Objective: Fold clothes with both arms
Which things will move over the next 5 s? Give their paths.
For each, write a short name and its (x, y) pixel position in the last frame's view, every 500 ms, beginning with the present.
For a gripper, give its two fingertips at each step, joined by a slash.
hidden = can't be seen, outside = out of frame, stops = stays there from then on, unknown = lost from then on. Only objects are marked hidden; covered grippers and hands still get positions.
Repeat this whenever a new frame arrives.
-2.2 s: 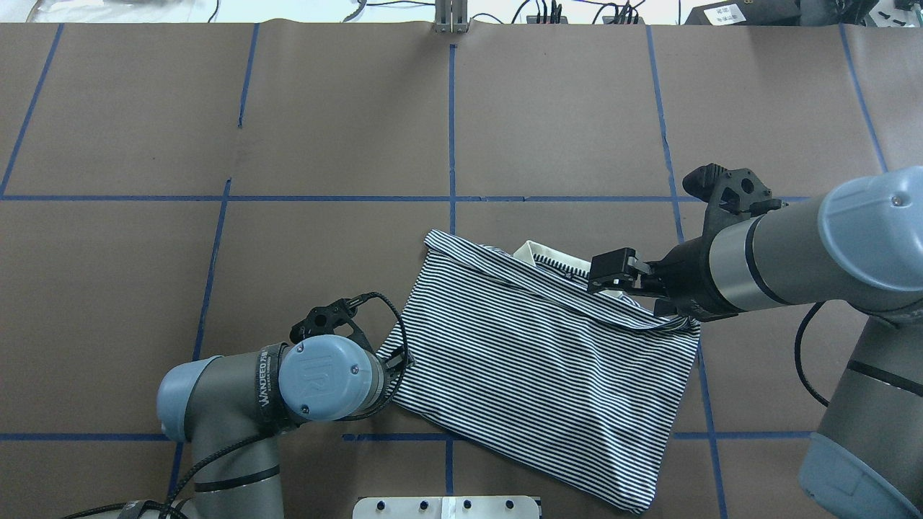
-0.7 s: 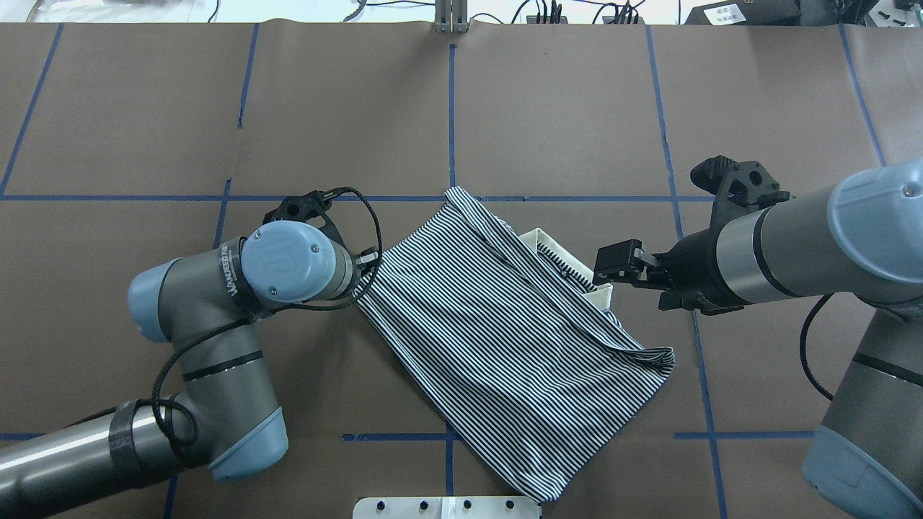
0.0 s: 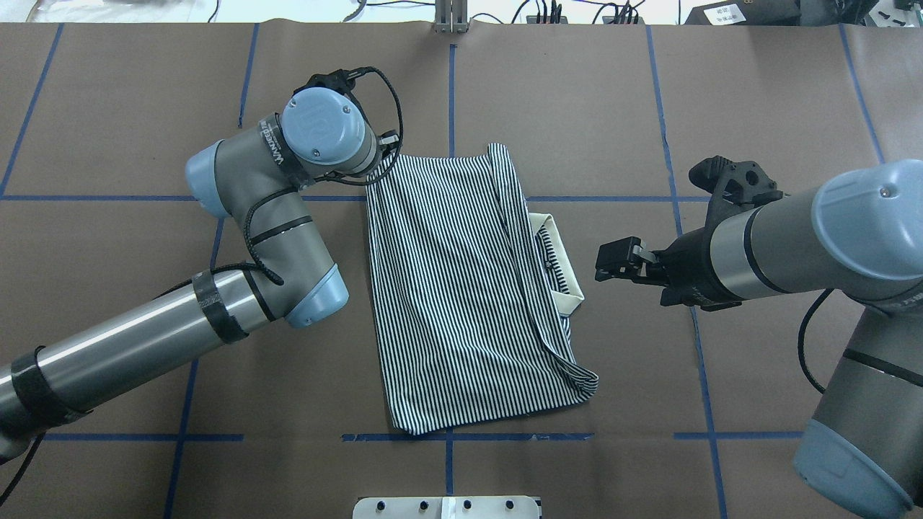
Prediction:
striped shirt with cream collar: (470, 293) (448, 256) stops
robot's left gripper: (371, 161)/(372, 161) (385, 117)/(386, 117) (356, 100)/(382, 93) (311, 95)/(359, 85) (281, 117)/(335, 112) (273, 131)/(328, 126) (274, 132)/(328, 127) (276, 132)/(330, 127) (278, 131)/(332, 126) stops
robot's right gripper: (599, 274)/(658, 297) (597, 274)/(656, 296) (594, 271)/(653, 293) (557, 260)/(614, 278) (519, 261)/(576, 268) (486, 294)/(541, 296) (495, 320)/(548, 318) (504, 327)/(558, 323) (514, 326)/(567, 321) (532, 321)/(586, 315) (549, 318)/(604, 311)

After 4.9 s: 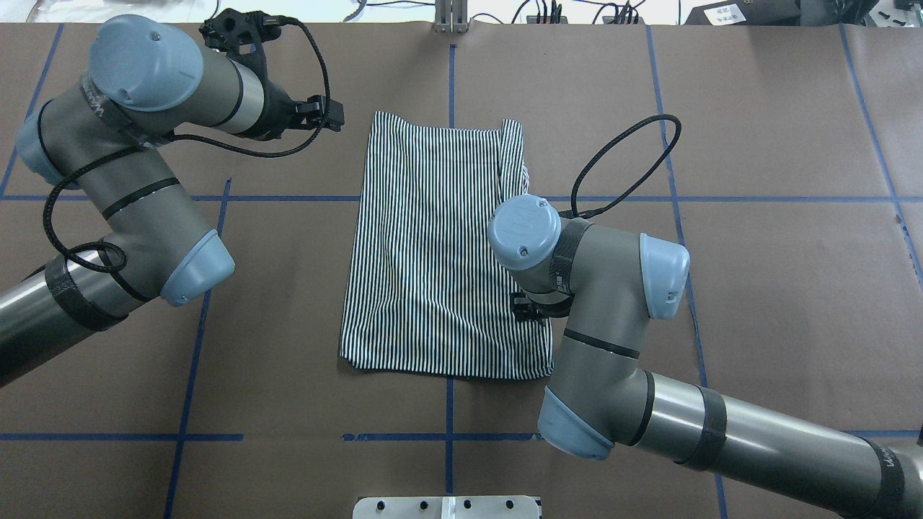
robot's left gripper: (283, 131)/(337, 124) (284, 131)/(338, 125) (282, 132)/(336, 126) (282, 132)/(336, 126) (282, 131)/(336, 125) (284, 130)/(338, 124) (288, 128)/(343, 122) (290, 127)/(344, 121) (291, 156)/(344, 144) (301, 268)/(354, 245) (315, 334)/(366, 306)
robot's right gripper: (548, 320)/(603, 313) (538, 296)/(593, 286) (492, 246)/(544, 237) (499, 248)/(548, 238) (507, 253)/(556, 243) (518, 249)/(568, 238) (546, 244)/(596, 232) (548, 212)/(601, 199) (521, 193)/(580, 183) (525, 210)/(586, 202) (515, 223)/(575, 219)

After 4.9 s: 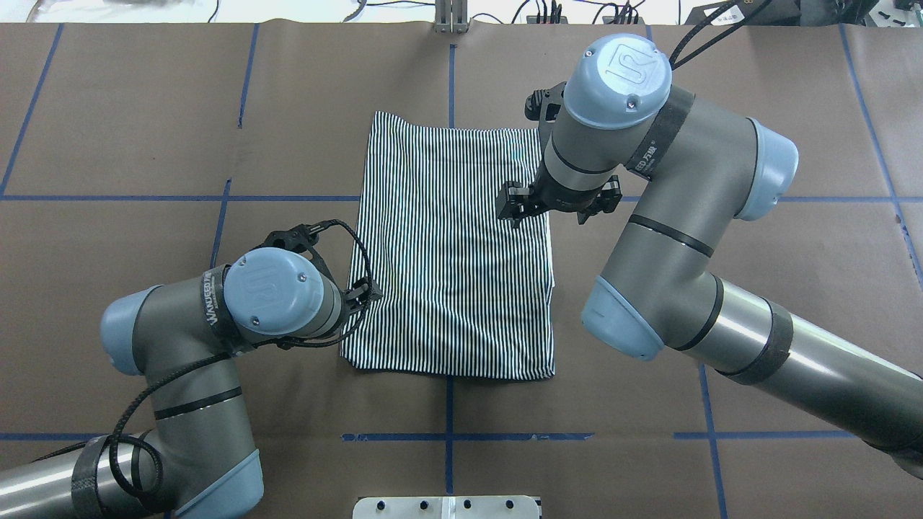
robot's left gripper: (313, 327)/(364, 300) (321, 342)/(370, 314) (329, 351)/(377, 323) (331, 351)/(373, 326) (352, 340)/(359, 336) (355, 338)/(358, 336) (358, 331)/(361, 330) (360, 325)/(363, 324) stops
robot's right gripper: (516, 222)/(576, 218) (515, 223)/(574, 220) (516, 223)/(575, 220) (516, 223)/(576, 220) (517, 223)/(576, 220) (515, 227)/(575, 226) (480, 261)/(537, 282) (469, 290)/(510, 333) (478, 314)/(510, 360) (474, 326)/(505, 372) (475, 336)/(505, 382)

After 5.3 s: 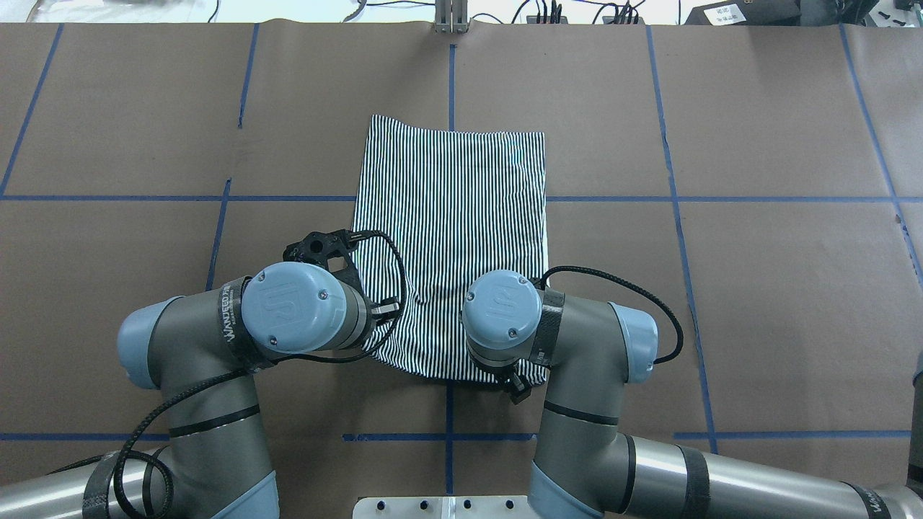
striped shirt with cream collar: (451, 254) (451, 254) (451, 254) (452, 254) (453, 255) (452, 263) (449, 277) (442, 289) (437, 284) (436, 266) (435, 259)
robot's left gripper: (366, 323)/(370, 322) (367, 322)/(370, 321) (367, 323)/(371, 321) (368, 322)/(372, 321) (368, 322)/(372, 321) (372, 327)/(375, 326) (384, 380)/(387, 379) (379, 407)/(382, 406) (364, 366)/(367, 365) (360, 339)/(364, 338) (365, 302)/(368, 301)
robot's right gripper: (477, 339)/(507, 384) (479, 337)/(506, 381) (482, 343)/(502, 374) (484, 348)/(497, 369) (491, 356)/(494, 361) (488, 355)/(491, 359) (488, 366)/(491, 370) (492, 385)/(495, 390) (482, 348)/(485, 352) (482, 285)/(485, 288) (475, 252)/(479, 255)

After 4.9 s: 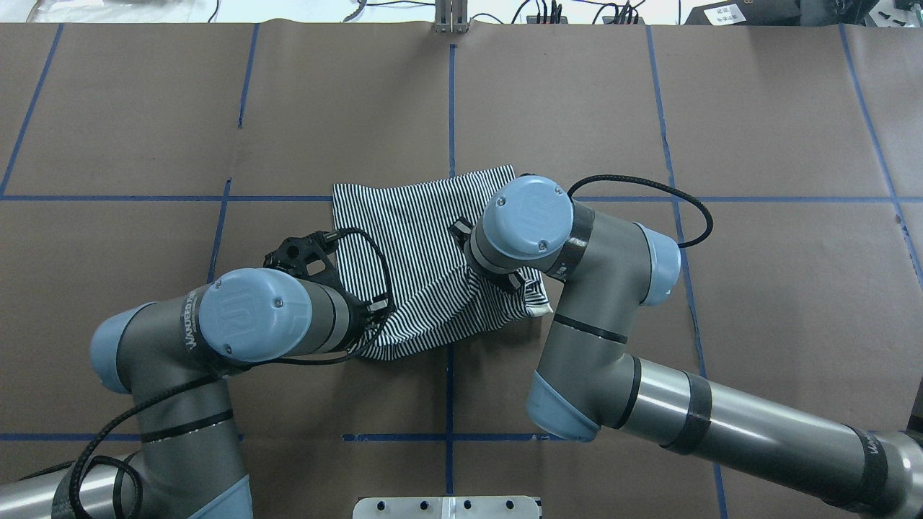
striped shirt with cream collar: (436, 262) (434, 247) stops
robot's left gripper: (368, 321)/(371, 320) (333, 211)/(344, 206) (271, 158)/(318, 143) (258, 145)/(311, 132) (118, 72)/(177, 75) outside outside outside outside outside outside
robot's right gripper: (475, 263)/(478, 267) (467, 191)/(472, 195) (482, 112)/(515, 141) (517, 73)/(562, 101) (711, 57)/(770, 64) outside outside outside outside outside outside

